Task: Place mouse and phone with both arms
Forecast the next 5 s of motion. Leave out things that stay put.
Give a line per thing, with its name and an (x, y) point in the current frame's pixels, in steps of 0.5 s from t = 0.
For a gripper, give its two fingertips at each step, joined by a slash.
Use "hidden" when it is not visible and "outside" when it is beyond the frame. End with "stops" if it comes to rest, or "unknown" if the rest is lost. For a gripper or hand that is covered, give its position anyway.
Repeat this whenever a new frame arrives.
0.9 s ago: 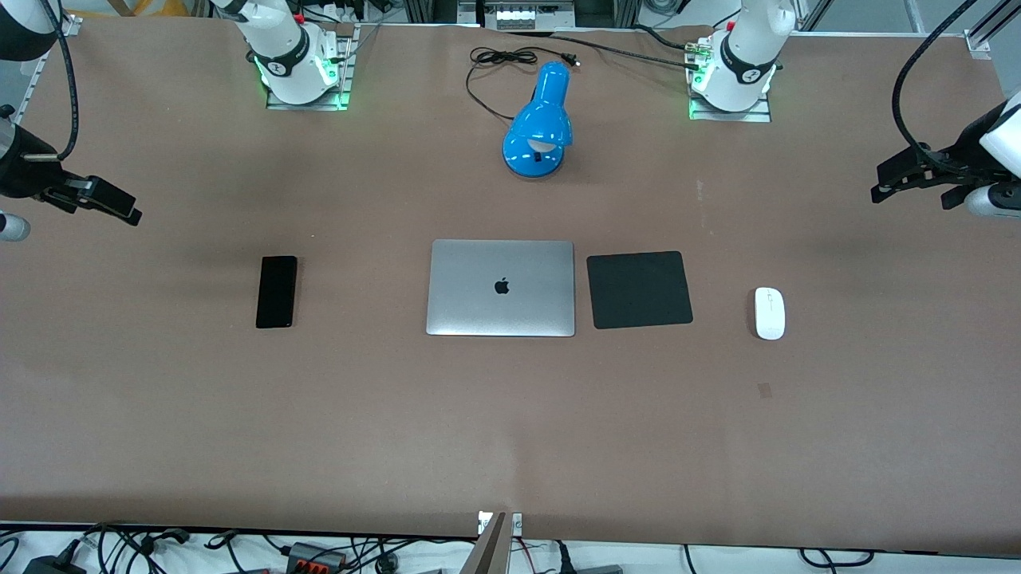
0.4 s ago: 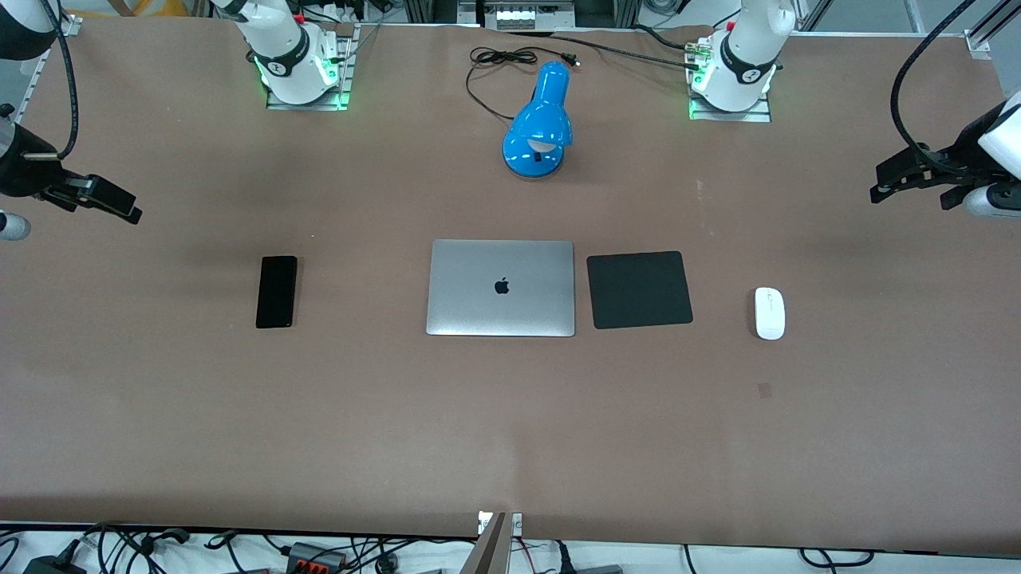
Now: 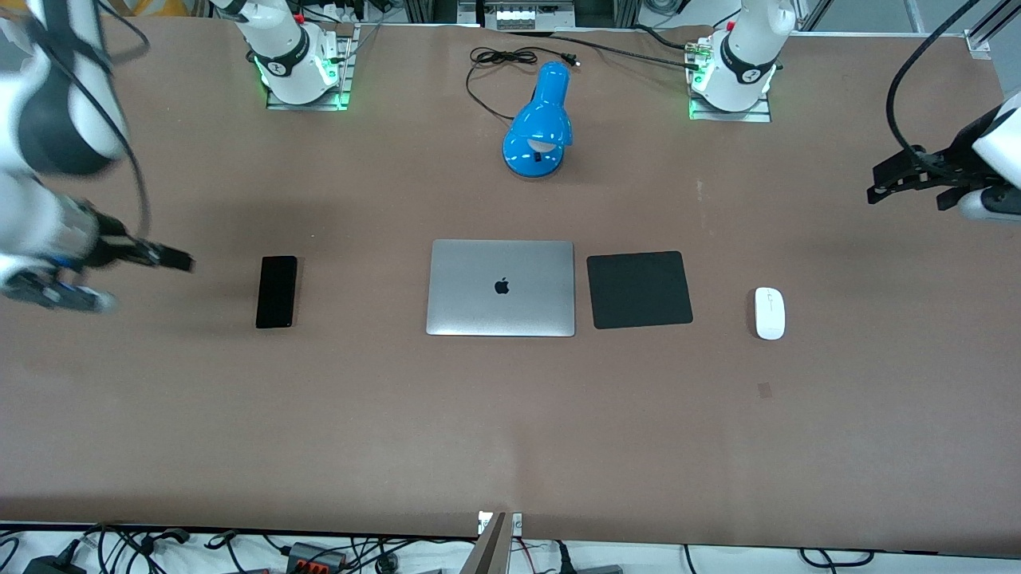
black phone: (278, 292) (278, 292) (278, 292) (278, 292) (278, 292) (278, 292) (304, 293) (345, 295) (359, 297) (374, 298) (380, 300)
white computer mouse: (769, 312) (769, 312) (769, 312) (769, 312) (769, 312) (769, 312) (768, 313) (749, 311) (708, 303) (666, 295) (646, 292)
robot's left gripper: (871, 198)/(935, 204) (855, 203)/(915, 209) (805, 248)/(856, 253) (774, 309)/(819, 310) (752, 312)/(795, 317) (745, 309)/(787, 314) (749, 310)/(777, 313) (748, 307)/(776, 311) (674, 287)/(703, 289) (638, 290)/(664, 290) (632, 289)/(659, 288)
robot's right gripper: (139, 256)/(189, 265) (235, 294)/(278, 299) (251, 284)/(290, 289) (252, 286)/(292, 290) (254, 285)/(294, 289) (257, 285)/(296, 289) (268, 289)/(301, 291) (354, 282)/(388, 284) (368, 284)/(401, 288) (369, 291)/(401, 293) (362, 295)/(395, 297)

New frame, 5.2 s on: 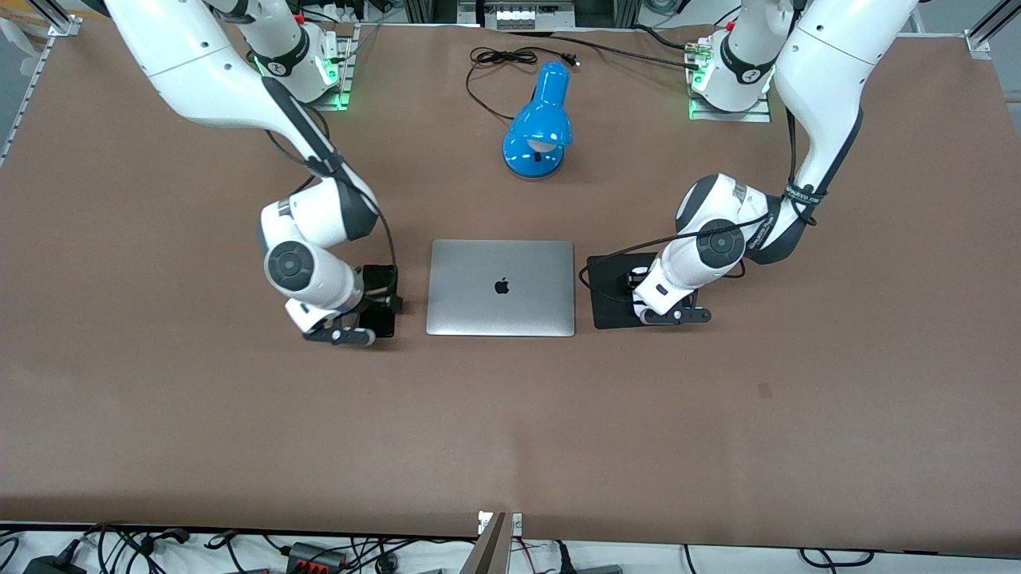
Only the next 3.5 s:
robot's left gripper: (628, 289)/(666, 288) (637, 288)/(680, 287) (681, 296)/(729, 290) (769, 281)/(824, 281) (830, 231)/(890, 231) (847, 205)/(912, 214) (842, 197)/(908, 202) (844, 198)/(909, 204)
robot's right gripper: (352, 305)/(391, 308) (251, 322)/(297, 333) (161, 271)/(212, 288) (150, 227)/(202, 243) (110, 213)/(163, 230) (99, 213)/(149, 231) (101, 218)/(149, 236) (88, 219)/(139, 238)

